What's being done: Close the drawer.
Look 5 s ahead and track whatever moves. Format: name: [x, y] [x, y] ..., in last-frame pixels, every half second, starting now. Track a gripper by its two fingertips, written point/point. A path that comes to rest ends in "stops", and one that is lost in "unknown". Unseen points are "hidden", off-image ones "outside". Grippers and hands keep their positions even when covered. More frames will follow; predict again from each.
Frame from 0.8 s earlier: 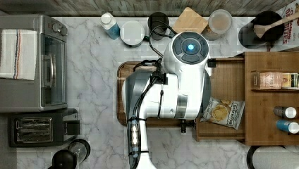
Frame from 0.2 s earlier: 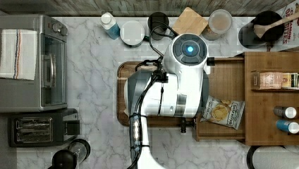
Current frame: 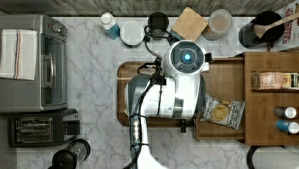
wooden drawer: [221, 99] [221, 99] [221, 99] [221, 99] [221, 99] [236, 99] [253, 99] [261, 99] stops
bag of potato chips: [222, 112] [222, 112] [222, 112] [222, 112] [222, 112] [236, 112] hidden hidden hidden hidden hidden
gripper: [171, 74]/[168, 72] [171, 80]/[167, 79] [171, 83]/[167, 83] [171, 90]/[168, 90] [176, 91]/[173, 92] [194, 92]/[190, 93] [218, 91]/[214, 92] [230, 92]/[226, 92] stops

